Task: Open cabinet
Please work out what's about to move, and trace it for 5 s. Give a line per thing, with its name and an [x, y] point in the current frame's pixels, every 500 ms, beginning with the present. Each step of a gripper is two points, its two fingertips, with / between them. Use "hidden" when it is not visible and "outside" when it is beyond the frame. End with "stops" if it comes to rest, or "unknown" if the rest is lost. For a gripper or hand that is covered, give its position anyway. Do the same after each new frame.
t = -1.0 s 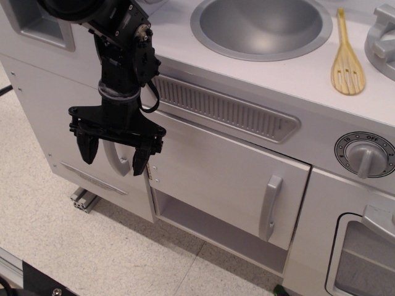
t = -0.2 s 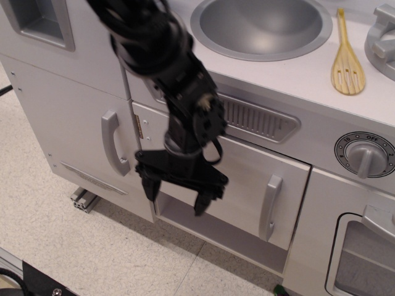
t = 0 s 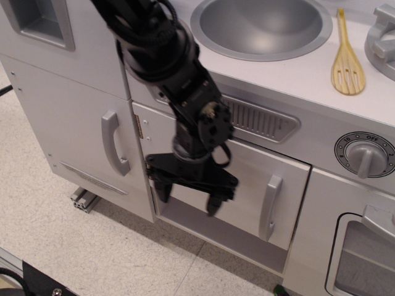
white cabinet door with gray handle: [219, 176] [219, 176] [219, 176] [212, 185] [205, 194] [202, 198] [202, 198] [202, 198] [196, 203] [148, 220] [105, 222]
black robot gripper: [164, 202]/[210, 216] [213, 206]/[260, 223] [239, 204]/[275, 217] [233, 224]/[261, 234] [228, 243]/[247, 250] [227, 238]/[249, 246] [230, 217]/[261, 228] [232, 196]/[274, 210] [227, 193]/[275, 210] [165, 215]/[210, 234] [125, 215]/[167, 233]

